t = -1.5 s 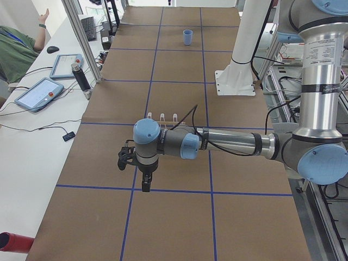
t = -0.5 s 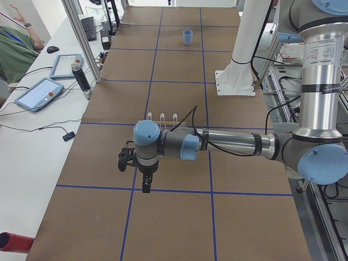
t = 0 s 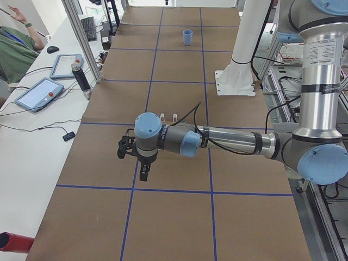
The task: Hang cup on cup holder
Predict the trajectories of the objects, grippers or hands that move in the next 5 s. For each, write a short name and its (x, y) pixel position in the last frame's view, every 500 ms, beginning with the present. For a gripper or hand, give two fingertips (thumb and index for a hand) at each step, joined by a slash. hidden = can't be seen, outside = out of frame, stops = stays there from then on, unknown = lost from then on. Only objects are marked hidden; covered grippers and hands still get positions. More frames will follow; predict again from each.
light blue cup: (188, 38) (188, 38) (188, 38) (188, 38) (188, 38) (188, 38) (188, 38) (188, 37) (189, 36) (184, 37) (174, 39)
hand on the right: (11, 16)/(8, 6) (11, 14)/(9, 7) (11, 13)/(9, 8) (11, 12)/(11, 9) (13, 12)/(13, 9) stops
robot's left gripper: (145, 178)/(149, 159) (144, 171)/(148, 153) (145, 174)/(149, 155) (145, 174)/(150, 155) (145, 174)/(149, 155) (145, 174)/(149, 155) (145, 173)/(149, 155) (145, 174)/(149, 156) (145, 174)/(149, 156) (143, 172)/(147, 154) (129, 167)/(134, 149)
robot's right gripper: (166, 4)/outside (166, 14)/(164, 11) (176, 19)/(173, 17) (183, 22)/(182, 18) (187, 27)/(186, 23) (188, 31)/(187, 26) (189, 33)/(188, 28) (189, 34)/(188, 32) (189, 32)/(189, 32) (185, 32)/(184, 32) (172, 37)/(172, 37)

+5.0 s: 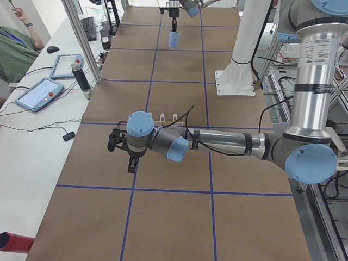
light blue cup: (174, 40) (174, 34) (175, 28) (177, 23) (183, 18) (190, 14) (193, 13) (194, 13) stops
robot's left gripper: (130, 168)/(135, 149) (120, 146)/(123, 128) (126, 102)/(124, 85) (143, 67)/(140, 51) (166, 41)/(163, 25) (181, 31)/(177, 15) (189, 28)/(185, 13) (195, 25)/(191, 10) (197, 25)/(193, 10) stops
robot's right gripper: (173, 37)/(172, 37) (167, 38)/(167, 38) (171, 32)/(171, 32) (179, 26)/(179, 27) (188, 23)/(188, 24) (192, 18)/(192, 18) (194, 17)/(194, 18) (194, 18)/(194, 18) stops

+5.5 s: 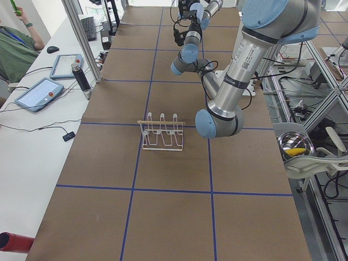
light blue cup: (196, 13) (197, 13) (196, 13) (195, 13) (187, 12) (179, 12) hidden (151, 32) (146, 50) (142, 73) (141, 86)
stick with green handle: (22, 22) (22, 22) (22, 22) (22, 22) (23, 23) (24, 24) (24, 26) (22, 26) (21, 26) (19, 26) (15, 25)
hand on the left: outside outside outside outside outside (8, 20)/(15, 21) (15, 66)/(15, 69) (18, 81)/(16, 84) stops
robot's left gripper: (199, 23)/(196, 11) (199, 23)/(196, 11) (199, 23)/(196, 11) (198, 22)/(194, 11) (193, 23)/(190, 12) (180, 21)/(178, 8) (172, 25)/(171, 12) (155, 39)/(155, 26) (145, 58)/(145, 47) (145, 77)/(147, 69) (144, 90)/(146, 81)
robot's right gripper: (197, 18)/(197, 19) (198, 18)/(198, 19) (198, 13)/(199, 23) (197, 9)/(198, 23) (188, 5)/(188, 19) outside/(166, 9) outside/(151, 3) outside (146, 4)/outside (155, 11)/(154, 5) (160, 11)/(159, 5)

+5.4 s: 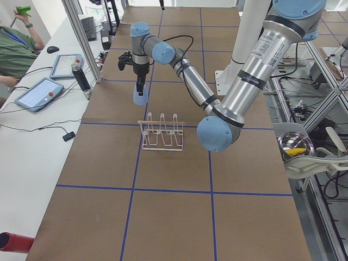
light blue cup: (141, 95) (139, 100) (138, 104) (140, 105) (142, 106) (145, 107) (148, 109) (149, 110) (149, 112) (149, 115) (149, 117)
stick with green handle: (12, 25) (10, 22) (8, 20) (9, 19) (10, 20) (11, 21) (11, 22) (10, 26) (11, 30) (13, 34) (15, 35)
hand on the right: (15, 14)/(19, 11) (15, 14)/(20, 11) (16, 15)/(20, 11) (17, 15)/(21, 11) (17, 16)/(21, 12) (16, 18)/(21, 14) (16, 20)/(20, 17) (15, 26)/(20, 23) (16, 31)/(20, 29) (19, 35)/(24, 32) (21, 38)/(25, 35)
robot's left gripper: (141, 95)/(143, 87) (137, 102)/(140, 94) (138, 105)/(140, 97) (139, 107)/(142, 98) (142, 105)/(144, 97) (145, 106)/(147, 98) (147, 109)/(149, 101) (148, 110)/(150, 103) (149, 113)/(152, 105) (148, 116)/(151, 108) (148, 117)/(150, 109)

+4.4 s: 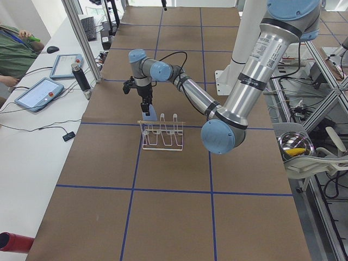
robot's left gripper: (148, 115)/(151, 108) (148, 117)/(150, 109) (145, 118)/(150, 109) (136, 119)/(143, 109) (128, 129)/(136, 117) (124, 147)/(131, 133) (131, 172)/(136, 156) (135, 180)/(139, 162) (141, 189)/(144, 170) stops
robot's right gripper: (166, 9)/(165, 3) (166, 9)/(165, 3) (166, 9)/(165, 4) (166, 9)/(166, 3) (163, 9)/(163, 3) (166, 9)/(165, 3) (168, 5)/outside (171, 3)/outside stops

